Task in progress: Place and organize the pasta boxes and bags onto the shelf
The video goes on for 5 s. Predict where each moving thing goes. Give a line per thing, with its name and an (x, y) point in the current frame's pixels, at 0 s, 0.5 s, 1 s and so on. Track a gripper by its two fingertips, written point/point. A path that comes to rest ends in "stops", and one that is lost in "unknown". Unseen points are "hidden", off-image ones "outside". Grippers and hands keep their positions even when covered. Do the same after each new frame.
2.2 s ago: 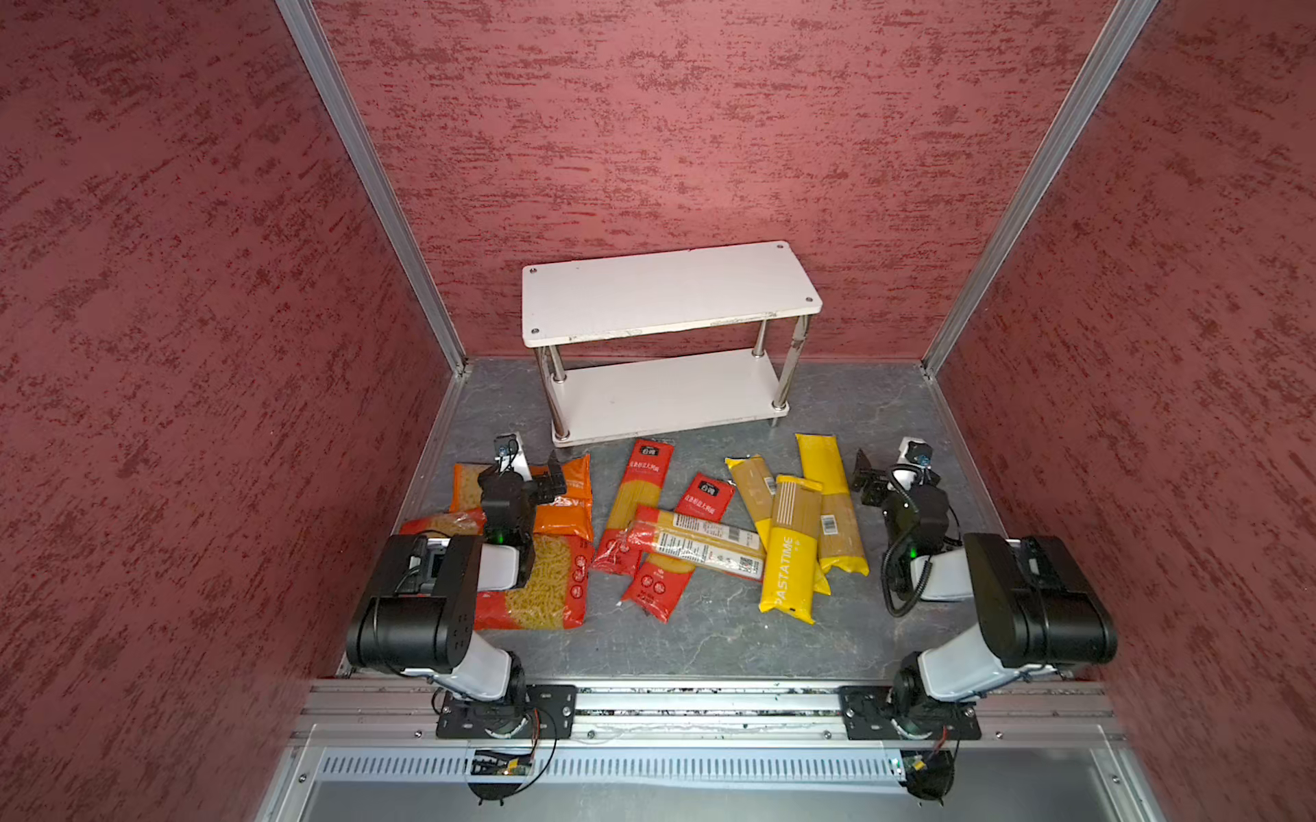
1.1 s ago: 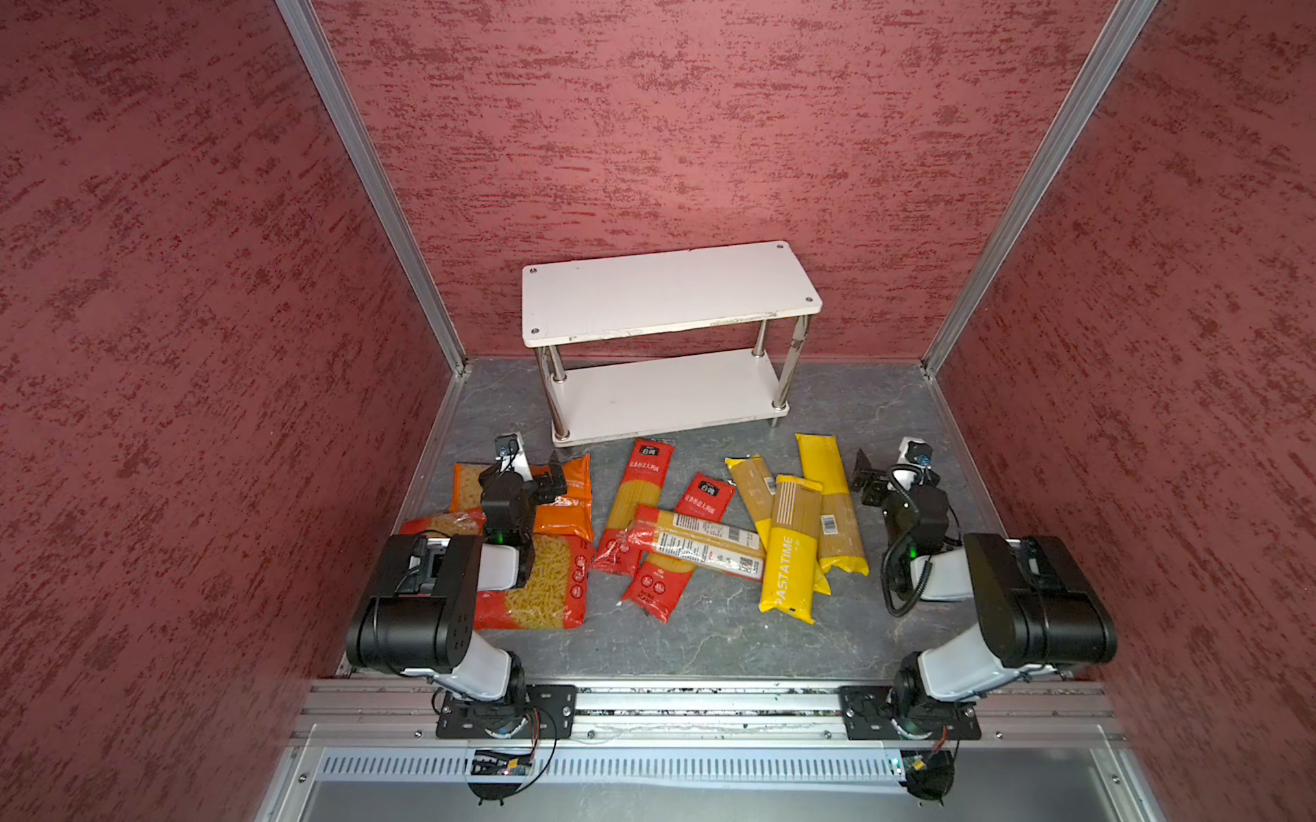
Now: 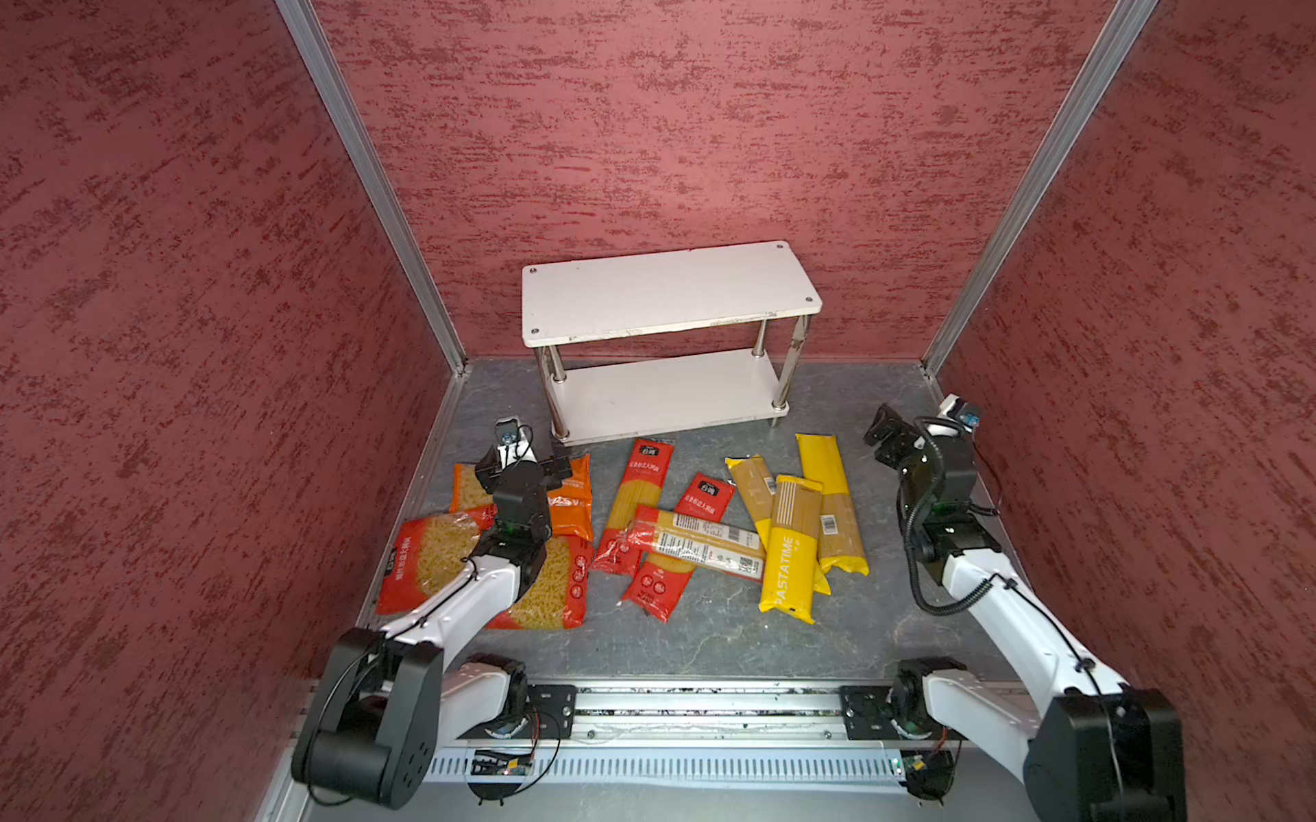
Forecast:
yellow spaghetti bag: (792, 549) (792, 549) (792, 549) (771, 555) (750, 562) (736, 571) (734, 571) (733, 571) (730, 558) (726, 536) (709, 475)
robot's left gripper: (496, 448)/(549, 435) (473, 489)/(511, 460) (611, 496)/(650, 494) (706, 521)/(738, 529) (699, 531)/(728, 533) (659, 542)/(691, 539) (670, 617)/(699, 616) (689, 610)/(705, 610) (699, 592)/(709, 591) (670, 523)/(686, 519) (662, 511)/(689, 498)
robot's right gripper: (882, 408)/(927, 431) (813, 474)/(836, 493) (801, 515)/(825, 532) (791, 515)/(813, 531) (772, 525)/(790, 540) (749, 546)/(769, 561) (763, 518)/(785, 531) (746, 517)/(760, 528) (745, 527)/(748, 531) (756, 488)/(758, 493) (760, 447)/(761, 452)

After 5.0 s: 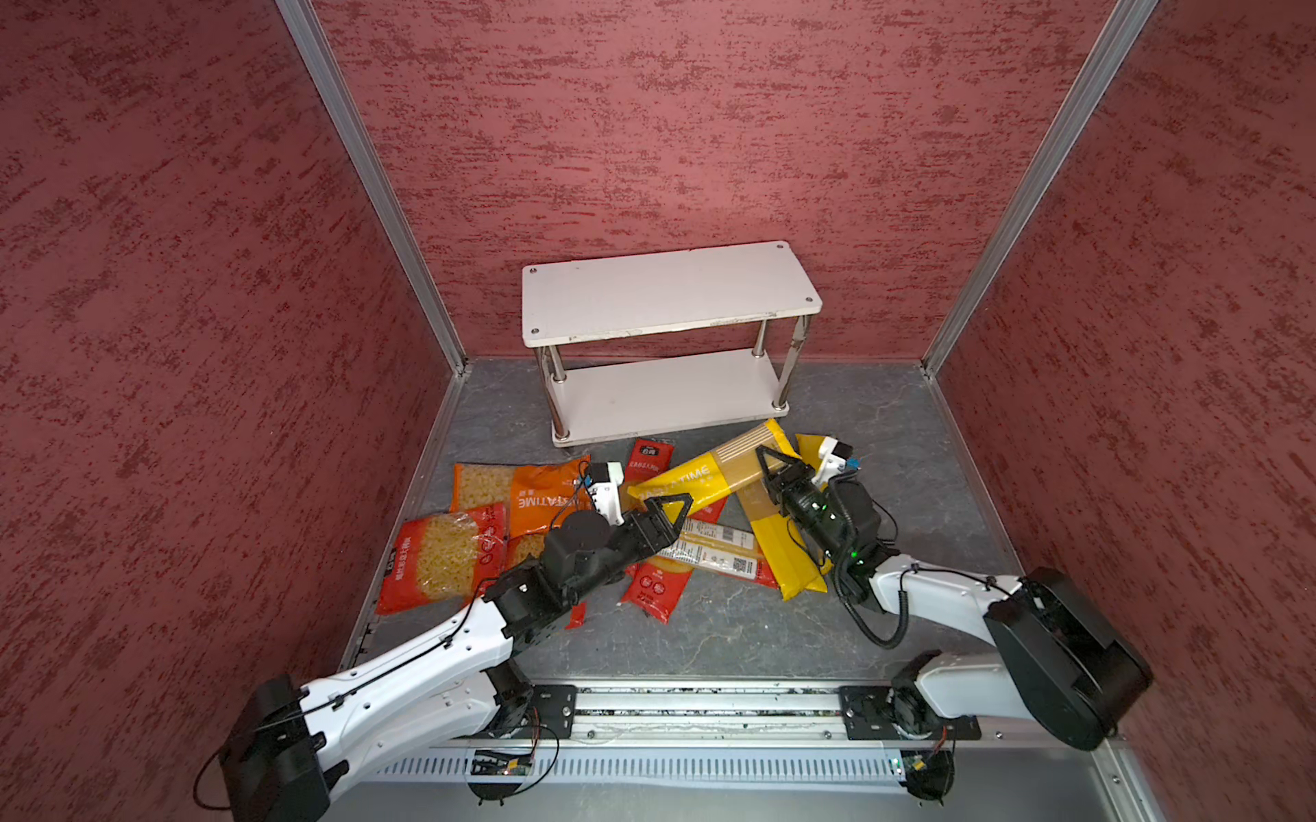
yellow spaghetti bag: (709, 475) (691, 441) (676, 437) (672, 432) (661, 427) (638, 427) (633, 438) (649, 459) (664, 460) (658, 440) (650, 417)
robot's left gripper: (662, 511)/(689, 498) (677, 490)/(701, 472) (675, 442)/(686, 431) (671, 434)/(675, 429) (667, 430)/(672, 425) (632, 423)/(636, 417) (621, 440)/(624, 435) (640, 456)/(642, 452) (658, 453)/(660, 451) (658, 448)/(660, 445) (643, 416)/(648, 413)
robot's right gripper: (760, 447)/(761, 452) (742, 428)/(742, 433) (730, 431)/(729, 436) (726, 430)/(725, 435) (725, 426)/(718, 440) (717, 471)/(715, 489) (723, 490)/(726, 504) (716, 480)/(722, 483) (708, 500)/(709, 502) (707, 499)/(707, 499) (703, 464)/(702, 464)

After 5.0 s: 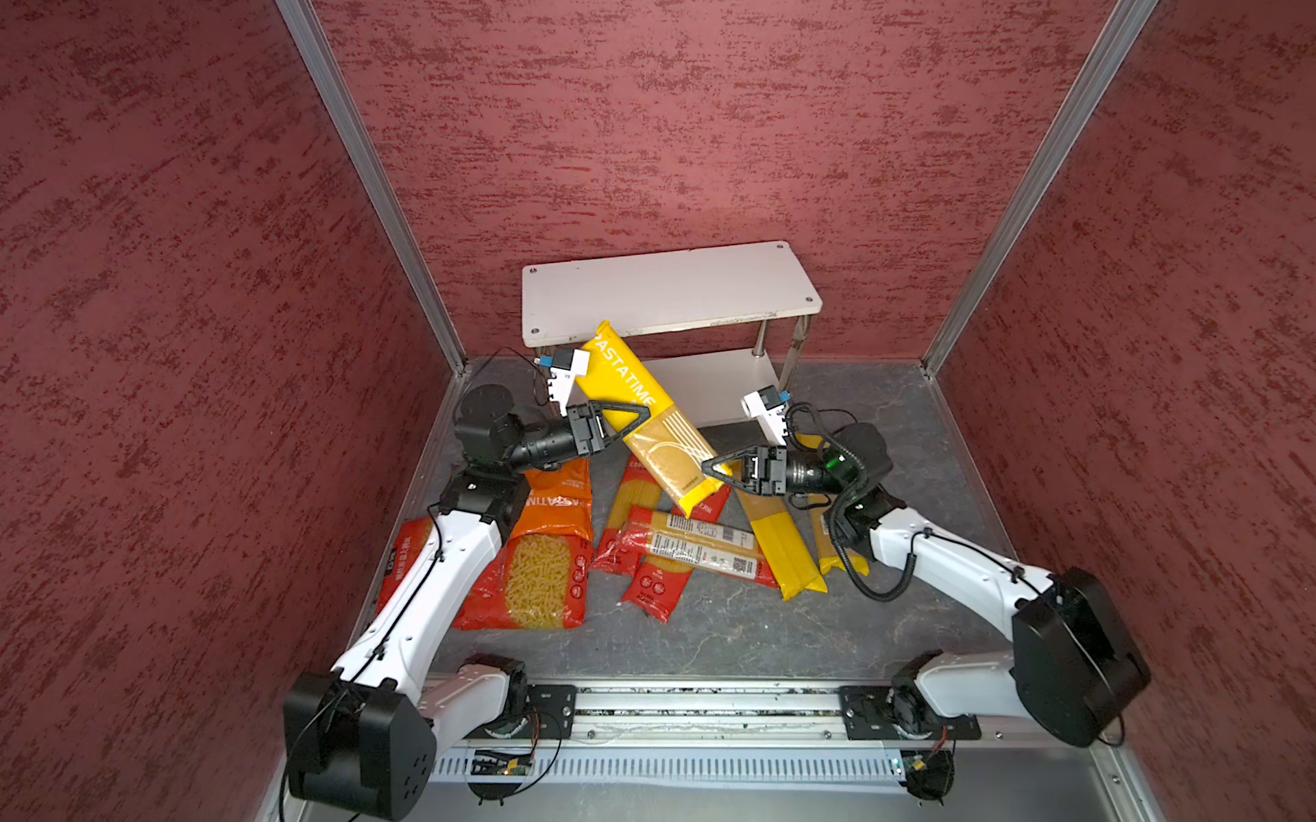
yellow spaghetti bag: (650, 417) (615, 362) (607, 317) (603, 293) (570, 292) (557, 296) stops
robot's left gripper: (643, 416)/(648, 413) (604, 379)/(613, 364) (575, 337)/(584, 311) (546, 354)/(559, 327) (533, 355)/(549, 328) (522, 368)/(533, 338) (557, 345)/(564, 328) (546, 340)/(550, 329) (551, 333)/(554, 324) (525, 358)/(534, 329) (552, 392)/(574, 374)
robot's right gripper: (703, 464)/(702, 464) (664, 381)/(664, 383) (661, 352)/(661, 355) (624, 318)/(625, 321) (583, 316)/(584, 320) (587, 323)/(588, 327) (575, 325)/(578, 332) (567, 325)/(568, 330) (569, 316)/(575, 329) (614, 345)/(623, 365) (661, 392)/(672, 403)

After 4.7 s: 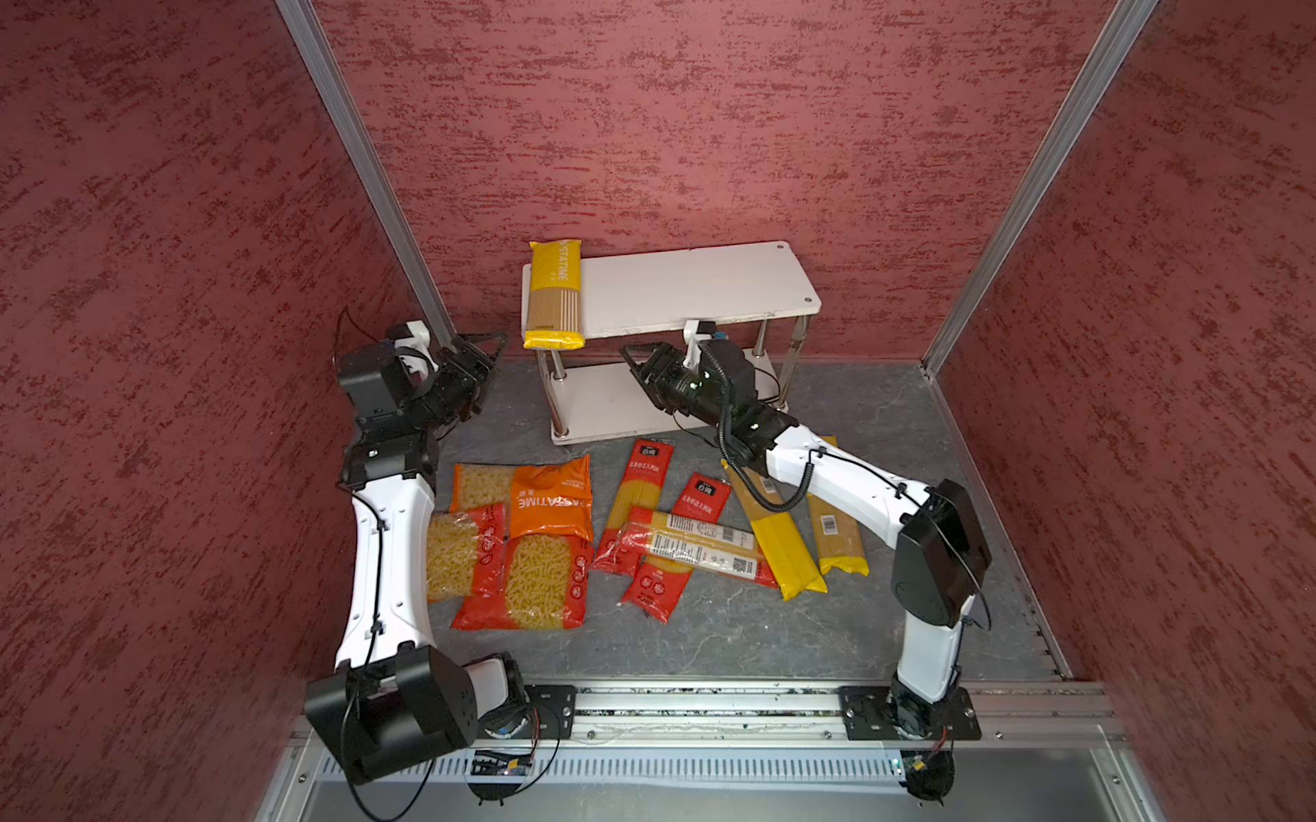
yellow spaghetti bag: (775, 526) (775, 526) (775, 526) (775, 526) (762, 526) (744, 526) (734, 526) (740, 526) (746, 526) (753, 526) (780, 518)
robot's left gripper: (497, 366)/(507, 336) (624, 451)/(652, 444) (707, 526)/(740, 526) (710, 529)/(738, 524) (716, 531)/(740, 526) (721, 531)/(733, 528) (692, 528)/(702, 525) (699, 526)/(714, 523) (707, 536)/(720, 534) (707, 537)/(719, 535) (704, 527)/(716, 524)
robot's right gripper: (623, 347)/(633, 366) (714, 428)/(727, 438) (767, 499)/(787, 510) (770, 506)/(792, 518) (765, 503)/(782, 515) (745, 502)/(755, 516) (696, 491)/(703, 503) (751, 478)/(765, 493) (755, 509)/(770, 523) (750, 509)/(754, 514) (775, 491)/(780, 493)

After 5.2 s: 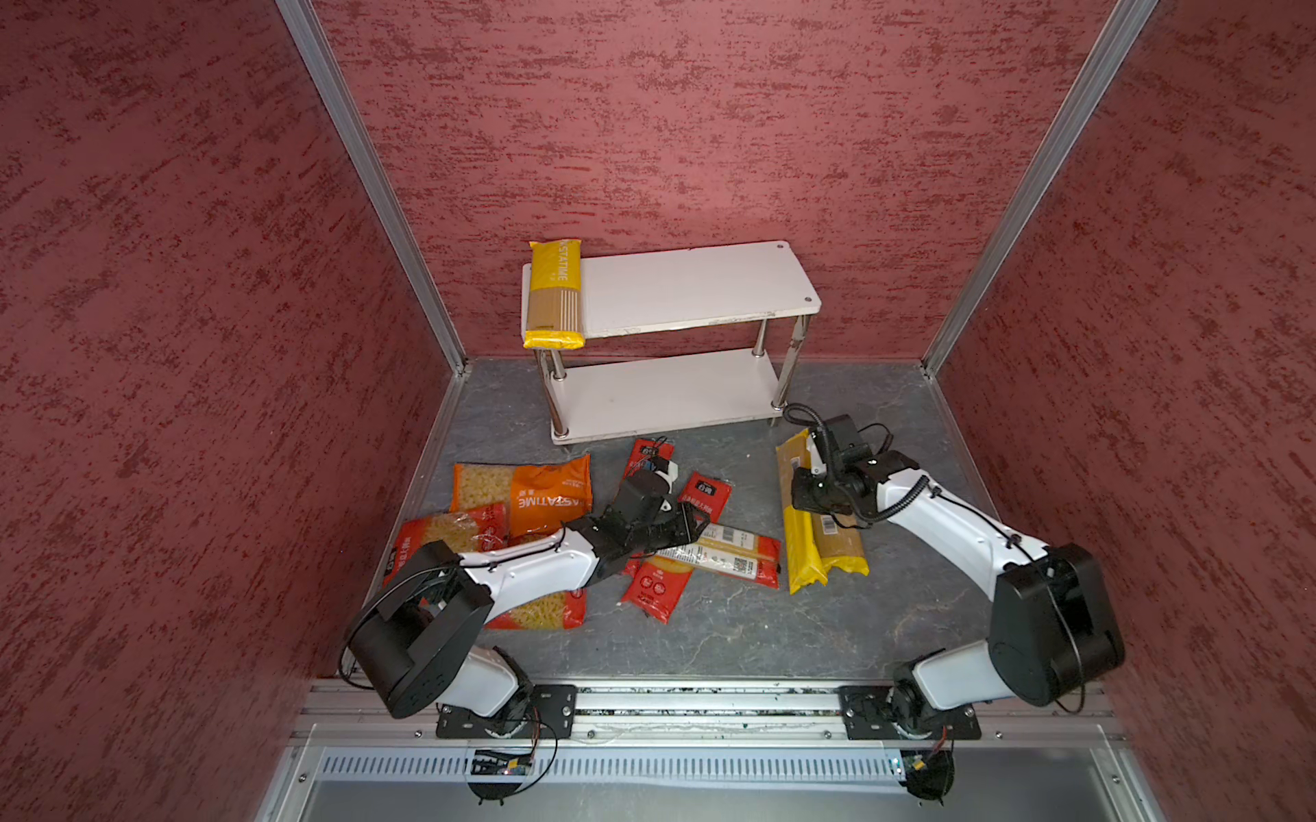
yellow spaghetti bag: (800, 512) (777, 530) (769, 528) (771, 524) (767, 523) (747, 517) (744, 516) (731, 521) (707, 528) stops
robot's left gripper: (697, 522)/(709, 520) (689, 528)/(700, 525) (685, 531)/(697, 528) (685, 530)/(701, 528) (714, 546)/(730, 545) (706, 541)/(715, 539) (704, 536)/(713, 534) (644, 490)/(666, 482) (636, 493)/(656, 483) (642, 501)/(655, 494) (655, 501)/(658, 499)
robot's right gripper: (792, 498)/(797, 499) (763, 514)/(768, 513) (697, 524)/(716, 522) (721, 495)/(741, 500) (769, 517)/(790, 528) (743, 514)/(758, 527) (743, 514)/(748, 518) (737, 527)/(742, 527) (708, 540)/(711, 535) (707, 550)/(709, 545) (705, 551)/(707, 545)

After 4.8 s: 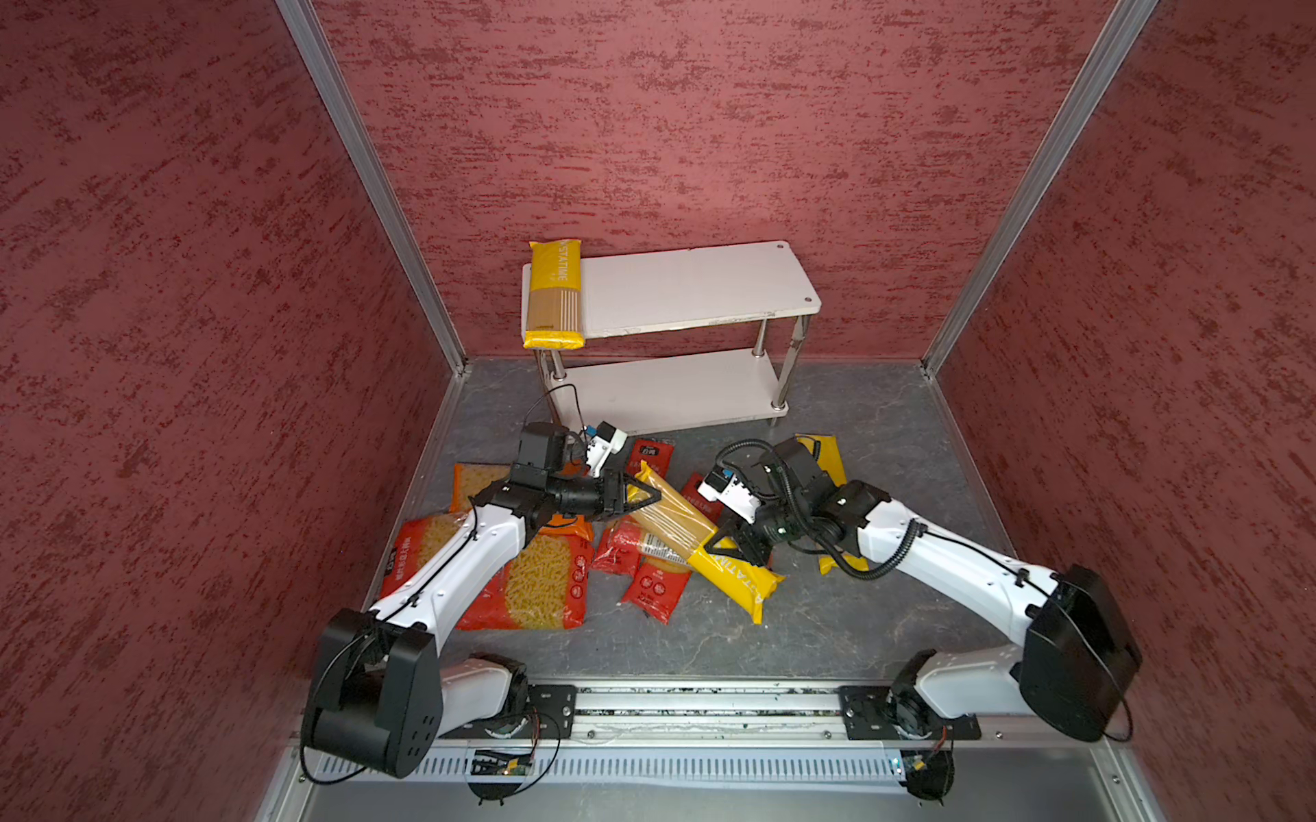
yellow spaghetti bag: (701, 540) (706, 525) (710, 511) (701, 463) (708, 434) (731, 431) (737, 443) (722, 487) (703, 506) (701, 501) (675, 442)
robot's left gripper: (652, 501)/(660, 497) (653, 498)/(657, 496) (659, 491)/(664, 489) (661, 464)/(667, 462) (666, 451)/(671, 448) (687, 455)/(691, 451) (669, 482)/(691, 467) (651, 480)/(680, 476) (679, 469)/(695, 471) (696, 452)/(699, 453) (666, 397)/(670, 397)
robot's right gripper: (704, 551)/(707, 545) (701, 551)/(710, 533) (723, 474)/(743, 472) (732, 474)/(742, 488) (735, 453)/(735, 468) (726, 428)/(726, 435) (736, 433)/(735, 435) (705, 491)/(709, 489) (689, 514)/(691, 512) (690, 503)/(691, 501) (700, 510)/(702, 503)

